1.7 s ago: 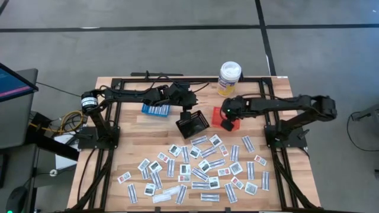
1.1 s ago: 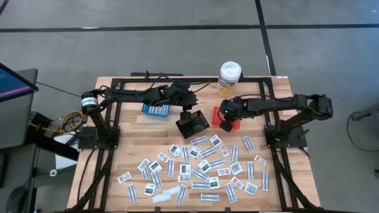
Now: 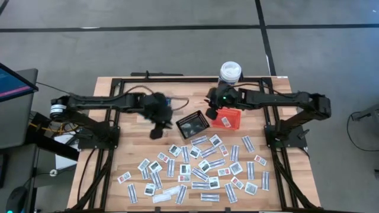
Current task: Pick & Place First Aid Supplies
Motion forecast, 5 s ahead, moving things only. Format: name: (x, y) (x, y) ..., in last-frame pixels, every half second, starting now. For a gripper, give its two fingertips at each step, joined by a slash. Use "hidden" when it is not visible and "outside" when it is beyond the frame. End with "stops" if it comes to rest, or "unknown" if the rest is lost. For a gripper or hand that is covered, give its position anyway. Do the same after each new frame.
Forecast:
small white packet with red label: (163, 157) (163, 157) (163, 157) (163, 157) (165, 157) (166, 157) (166, 157) (166, 156) (164, 150) (162, 139) (162, 137)
robot's left gripper: (171, 126)/(170, 129) (166, 147)/(164, 151) (162, 149)/(160, 155) (162, 151)/(160, 155) (160, 155)/(160, 155) (162, 153)/(161, 156) (162, 154)/(162, 158) (162, 156)/(162, 157) (163, 146)/(163, 146) (161, 135)/(161, 136) (157, 136)/(158, 139)
robot's right gripper: (204, 100)/(205, 97) (192, 100)/(193, 94) (187, 100)/(189, 90) stops

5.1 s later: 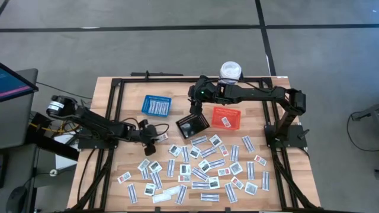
robot's right gripper: (188, 100)/(191, 91) (188, 100)/(191, 91) (181, 120)/(182, 111) (172, 136)/(170, 129) (169, 136)/(167, 128) (167, 134)/(165, 127) (168, 134)/(167, 129) (169, 133)/(169, 132) (175, 133)/(175, 133) (175, 127)/(175, 127) (203, 120)/(203, 120)

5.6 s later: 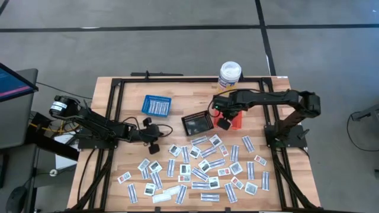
robot's left gripper: (164, 135)/(164, 135) (167, 134)/(167, 134) (168, 134)/(168, 134) (168, 134)/(168, 134) (171, 142)/(171, 146) (173, 141)/(174, 145) (175, 143)/(175, 147) (177, 144)/(177, 148) (176, 146)/(176, 146) (176, 146)/(176, 146) (173, 150)/(172, 154)
robot's right gripper: (227, 115)/(227, 115) (225, 121)/(227, 119) (227, 132)/(228, 130) (227, 132)/(228, 130) (208, 117)/(208, 114) (205, 113)/(206, 110) stops

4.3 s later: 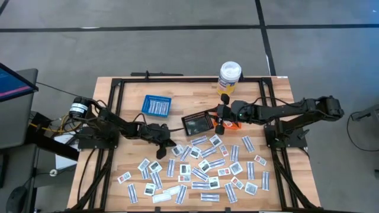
robot's left gripper: (176, 146)/(176, 146) (173, 150)/(173, 152) (173, 149)/(172, 153) (174, 148)/(172, 152) (174, 151)/(174, 152) stops
robot's right gripper: (205, 113)/(206, 111) (205, 113)/(206, 110) (205, 114)/(206, 111) (205, 114)/(206, 111) (205, 114)/(206, 111) (205, 114)/(206, 111) (197, 133)/(197, 132) (186, 148)/(186, 148) (186, 150)/(186, 150) (185, 155)/(185, 155) (186, 150)/(186, 150)

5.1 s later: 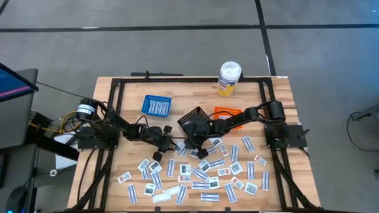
square white packet with black label: (181, 147) (181, 147) (181, 147) (181, 147) (178, 146) (179, 146) (181, 144) (182, 133) (184, 123) stops
robot's left gripper: (177, 147)/(175, 150) (177, 147)/(175, 150) (176, 147)/(175, 150) (177, 146)/(176, 150) (172, 143)/(171, 147) (177, 146)/(175, 149) (178, 143)/(177, 147) (177, 136)/(176, 140) (177, 128)/(177, 133) (179, 119)/(179, 127) (180, 120)/(180, 127)
robot's right gripper: (185, 149)/(185, 149) (184, 149)/(184, 149) (184, 149)/(183, 148) (184, 147)/(181, 143) (184, 147)/(181, 144) (183, 147)/(180, 144) (182, 146)/(182, 146) (186, 139)/(186, 138) (186, 123)/(186, 123) stops

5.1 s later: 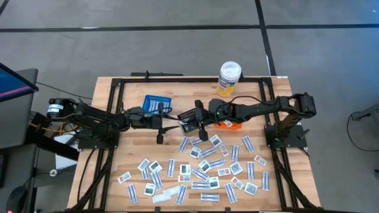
robot's left gripper: (180, 120)/(180, 126) (180, 122)/(180, 122) (180, 121)/(180, 121) (181, 119)/(181, 120) (185, 119)/(185, 120) stops
robot's right gripper: (184, 123)/(184, 123) (183, 121)/(183, 121) (183, 125)/(183, 119) (181, 124)/(182, 115) (181, 122)/(181, 120) (181, 121)/(182, 120) (183, 123)/(183, 119) (185, 120)/(185, 117) (189, 119)/(189, 119) (197, 119)/(197, 118) (195, 121)/(195, 116)

